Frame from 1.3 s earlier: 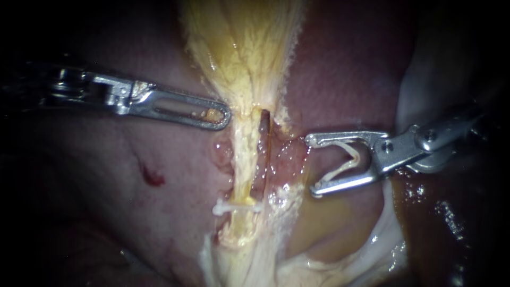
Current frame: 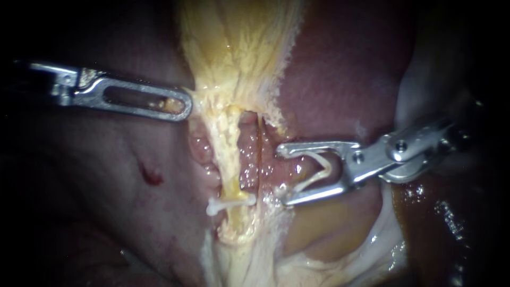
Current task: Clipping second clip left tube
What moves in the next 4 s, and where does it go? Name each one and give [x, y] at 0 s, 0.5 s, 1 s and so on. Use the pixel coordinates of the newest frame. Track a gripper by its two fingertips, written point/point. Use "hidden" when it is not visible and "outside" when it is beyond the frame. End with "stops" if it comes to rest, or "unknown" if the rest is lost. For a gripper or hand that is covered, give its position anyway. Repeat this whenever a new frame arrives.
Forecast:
white polymer clip: [307, 172] [294, 177] [281, 182] [268, 189] [247, 197] [231, 206] [228, 219] [226, 231] [224, 242]
white polymer clip: [231, 204] [231, 204] [231, 204] [232, 204] [229, 207] [226, 211] [223, 220] [220, 229] [218, 236]
pale yellow tube (cystic duct): [229, 167] [229, 167] [229, 167] [229, 167] [227, 169] [225, 171] [224, 177] [222, 183] [221, 187]
right gripper: [279, 149]/[283, 201] [267, 157]/[271, 205] [255, 164]/[259, 209] [242, 173]/[246, 215] [222, 180]/[225, 224] [205, 188]/[207, 233] [200, 201]/[206, 247] [195, 214]/[205, 261] [191, 225]/[204, 272]

